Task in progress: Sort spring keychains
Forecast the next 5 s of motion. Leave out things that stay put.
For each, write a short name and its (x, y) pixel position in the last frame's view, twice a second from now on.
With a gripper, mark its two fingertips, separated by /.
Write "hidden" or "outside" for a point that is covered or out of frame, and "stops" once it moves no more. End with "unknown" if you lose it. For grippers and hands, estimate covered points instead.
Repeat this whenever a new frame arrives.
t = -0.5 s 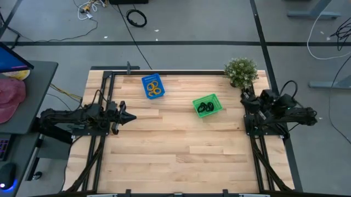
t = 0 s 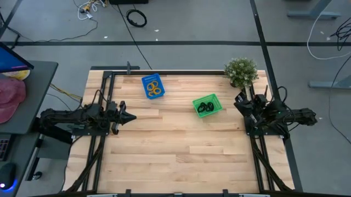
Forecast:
robot's right gripper: (233, 104)/(233, 104) (224, 111)/(224, 111) (220, 115)/(220, 115) stops

